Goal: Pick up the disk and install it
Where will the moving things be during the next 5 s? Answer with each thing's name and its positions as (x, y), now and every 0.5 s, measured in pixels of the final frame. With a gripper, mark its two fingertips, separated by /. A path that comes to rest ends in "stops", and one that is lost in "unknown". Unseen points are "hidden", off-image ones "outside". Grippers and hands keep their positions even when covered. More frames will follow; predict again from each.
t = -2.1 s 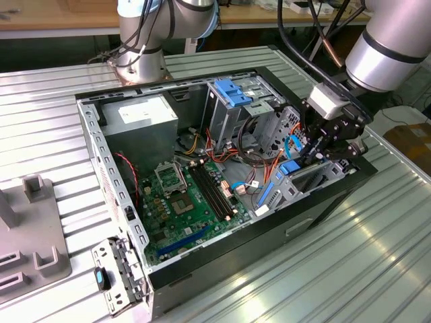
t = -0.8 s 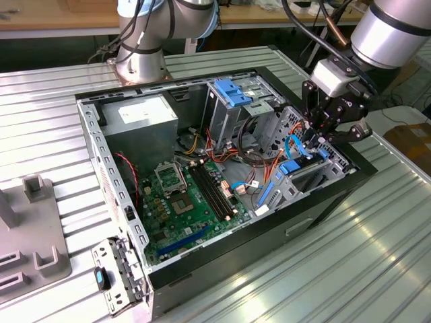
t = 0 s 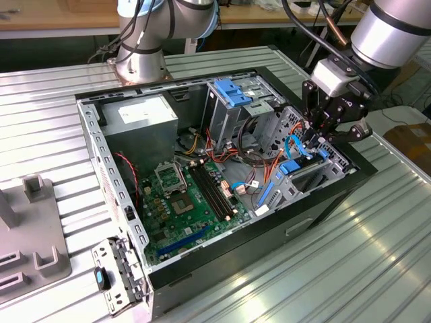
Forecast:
gripper: (310, 139)/(315, 145) (310, 139)/(315, 145) (313, 138)/(319, 143) (318, 136)/(323, 141) (317, 136)/(323, 140) (316, 136)/(323, 140) (316, 136)/(322, 139) (319, 134)/(325, 138) (324, 132)/(330, 136) stops

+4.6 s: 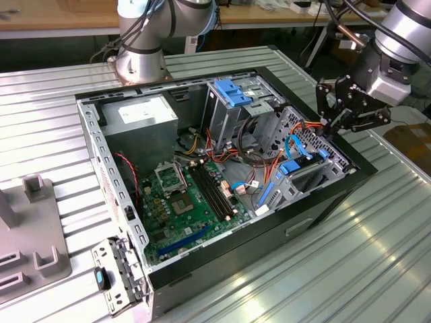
gripper: (324, 132)/(330, 135) (324, 131)/(331, 134) (327, 130)/(334, 132) (327, 128)/(333, 130) (329, 127)/(336, 129) (329, 128)/(335, 129) (329, 127)/(335, 128) (329, 125)/(335, 126) (328, 124)/(334, 125) (328, 122)/(334, 123) (327, 120)/(333, 121)

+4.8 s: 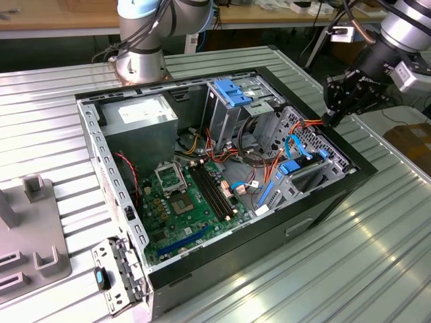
black power cable connector: (325, 122) (325, 122) (324, 122) (324, 122) (325, 121) (326, 119) (326, 118) (322, 119) (316, 121) stops
gripper: (328, 121)/(334, 122) (327, 120)/(333, 121) (326, 119)/(332, 120) (326, 119)/(332, 120) (327, 119)/(330, 120) (327, 119)/(330, 120) (330, 116)/(333, 116) (324, 117)/(327, 118) (318, 119)/(321, 120) stops

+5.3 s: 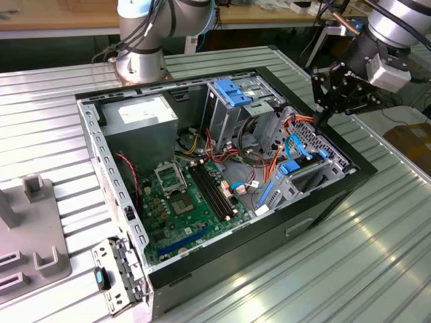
black power cable connector: (317, 122) (316, 123) (315, 123) (315, 124) (313, 125) (311, 125) (309, 126) (308, 127) (309, 131) (311, 135) (312, 139)
gripper: (319, 119)/(323, 120) (318, 120)/(321, 121) (318, 121)/(321, 123) (317, 122)/(320, 123) (313, 124)/(316, 126) (314, 126)/(317, 128) (313, 126)/(316, 128) (312, 127)/(315, 130) (313, 129)/(315, 131) (317, 135)/(320, 137) (318, 139)/(321, 142)

